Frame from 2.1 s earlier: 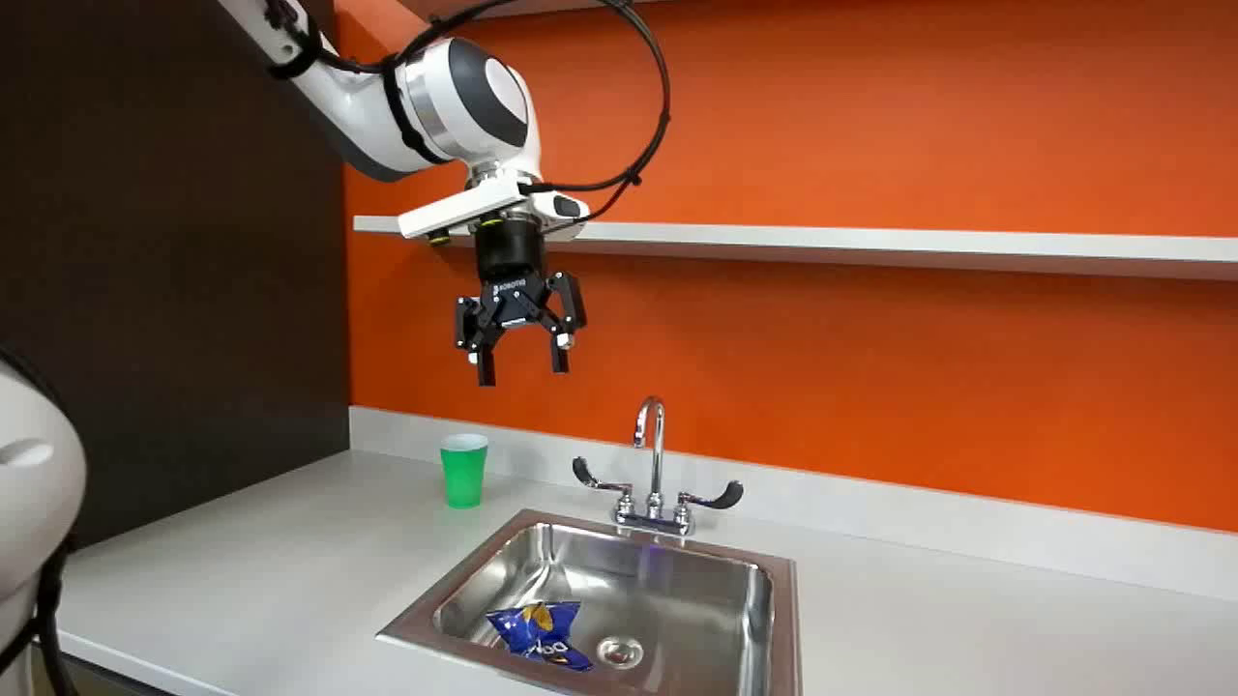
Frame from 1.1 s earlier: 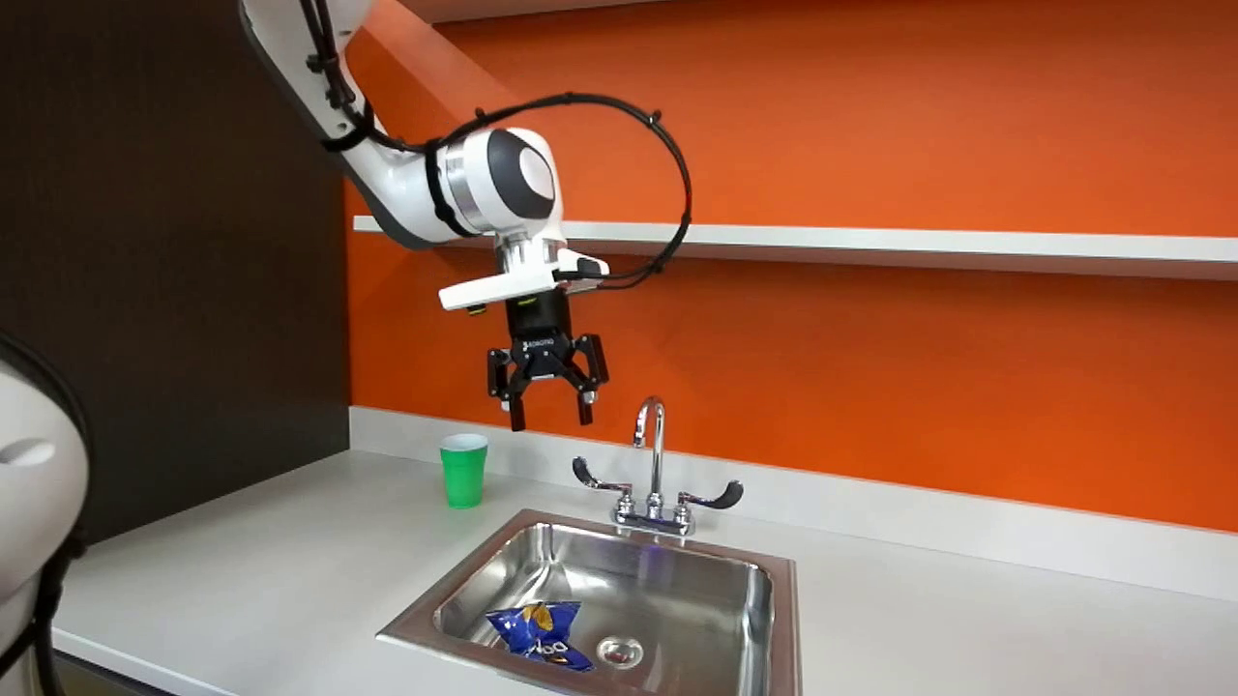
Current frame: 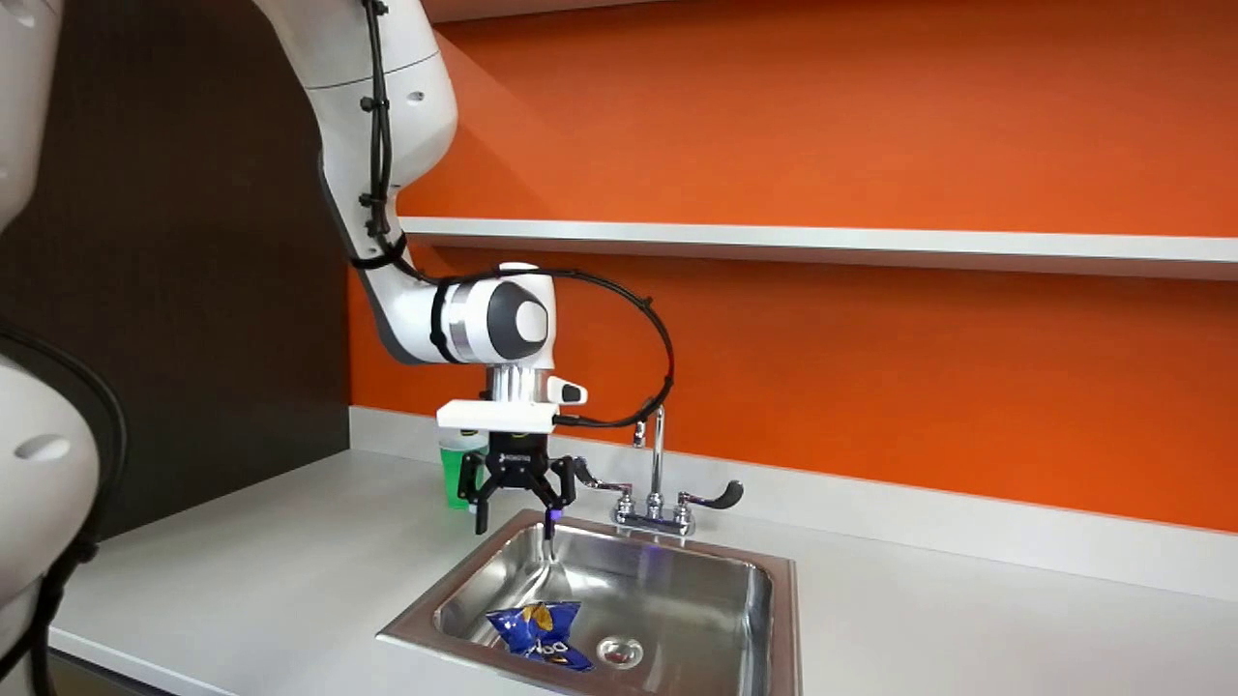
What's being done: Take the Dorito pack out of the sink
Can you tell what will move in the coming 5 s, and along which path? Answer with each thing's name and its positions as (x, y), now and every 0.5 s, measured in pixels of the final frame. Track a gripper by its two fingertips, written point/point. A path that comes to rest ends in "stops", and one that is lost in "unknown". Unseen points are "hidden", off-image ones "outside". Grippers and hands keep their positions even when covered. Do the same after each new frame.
gripper: (549, 537)/(485, 533) (555, 571)/(488, 570) (563, 601)/(494, 602) (572, 608)/(504, 611) (577, 616)/(510, 619) (581, 619)/(516, 622) (577, 622)/(514, 628) (574, 628)/(512, 634) (573, 632)/(511, 638) (556, 645)/(528, 648) (544, 645)/(543, 645)

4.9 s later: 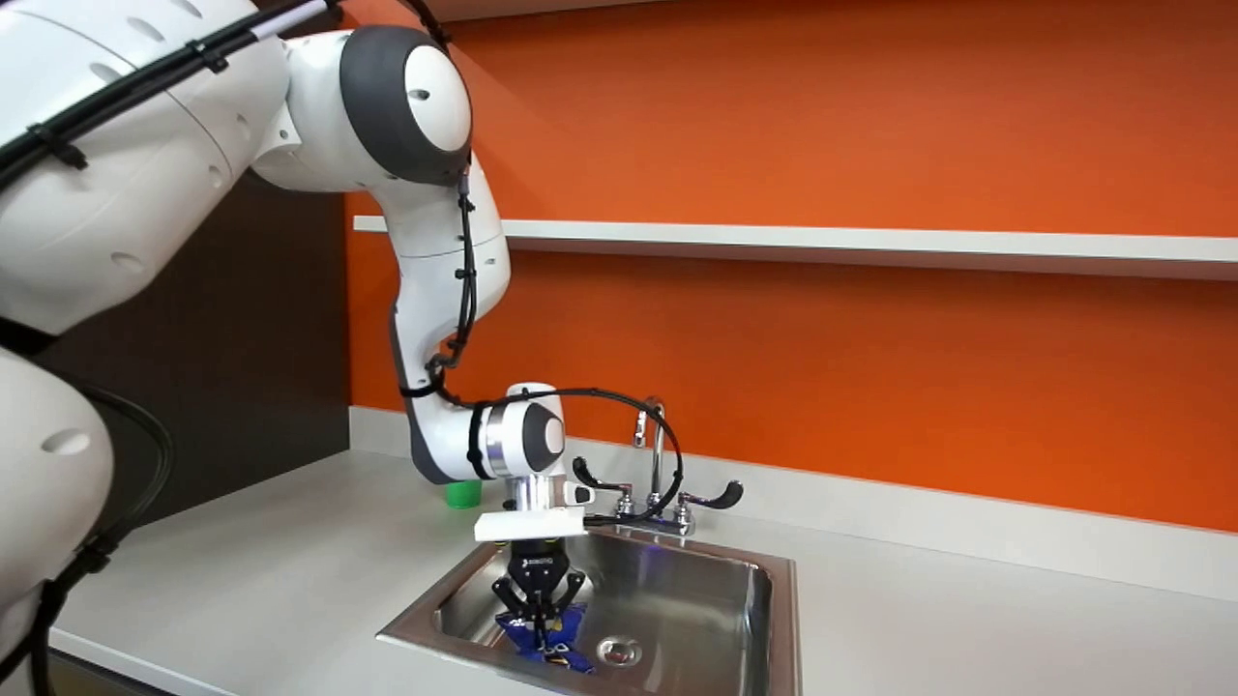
blue Doritos bag: (544, 638) (550, 630) (553, 590) (530, 545) (489, 521) (447, 524) (437, 535) (427, 546) stops
gripper: (543, 648)/(542, 648) (548, 635)/(547, 635) (555, 589)/(554, 589) (533, 539)/(533, 539) (492, 515)/(491, 515) (440, 518)/(440, 519) (424, 533)/(424, 533) (439, 528)/(411, 537) (461, 483)/(399, 501) (464, 460)/(399, 473) (463, 441)/(398, 452)

